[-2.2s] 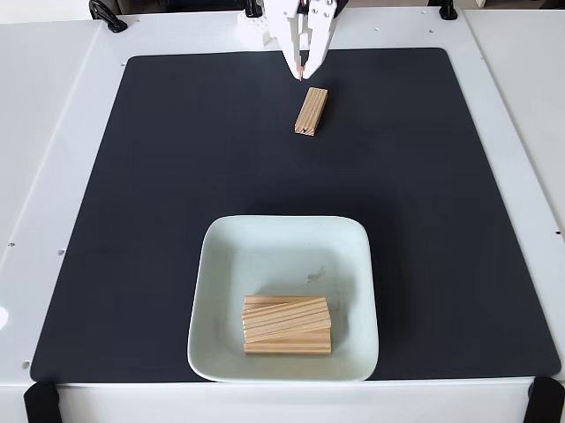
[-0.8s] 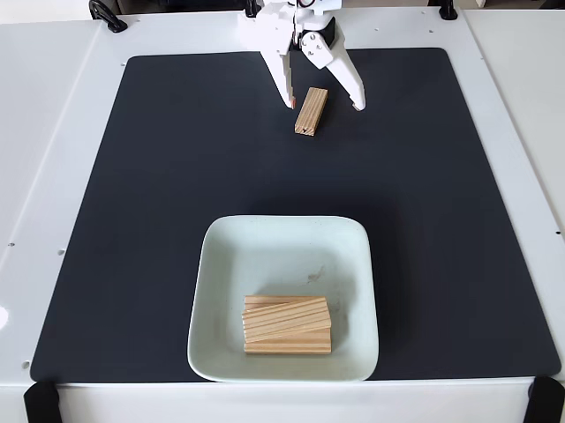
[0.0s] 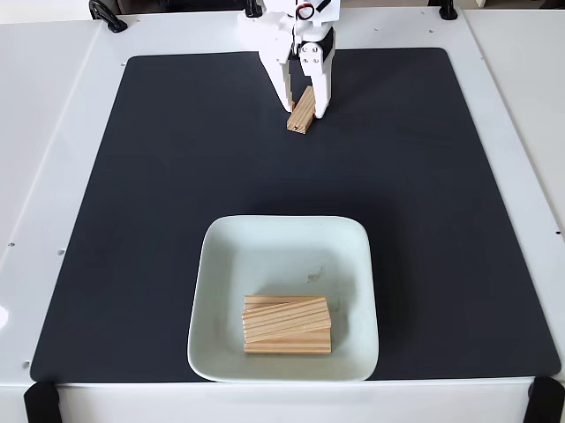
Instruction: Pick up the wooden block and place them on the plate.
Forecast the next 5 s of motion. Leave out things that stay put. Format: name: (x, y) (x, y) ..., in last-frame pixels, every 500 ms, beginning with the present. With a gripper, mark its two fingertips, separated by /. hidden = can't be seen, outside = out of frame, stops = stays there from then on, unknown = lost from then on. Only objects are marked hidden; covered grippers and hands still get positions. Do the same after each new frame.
wooden block: (305, 109) (304, 109) (356, 126) (309, 184) (281, 226) (280, 245) (279, 264) (278, 271) stops
gripper: (291, 111)/(313, 117) (295, 114)/(307, 117) (345, 132)/(354, 134) (275, 212)/(274, 219) (277, 224)/(276, 232) (277, 225)/(274, 247) (277, 222)/(272, 259) (285, 208)/(284, 232) (314, 122)/(314, 122) (311, 14)/(312, 13) outside

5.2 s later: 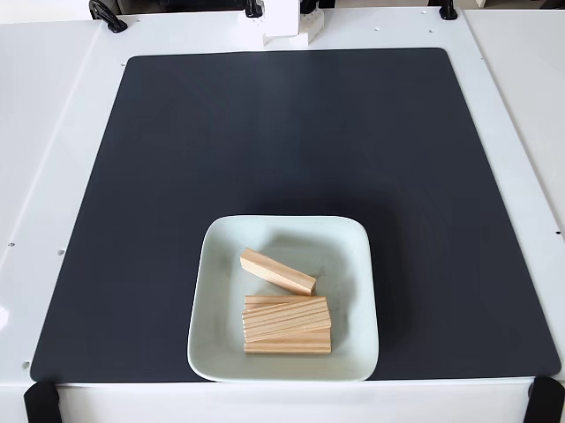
gripper: outside outside (260, 43)/(260, 42) (270, 97)/(270, 97) stops

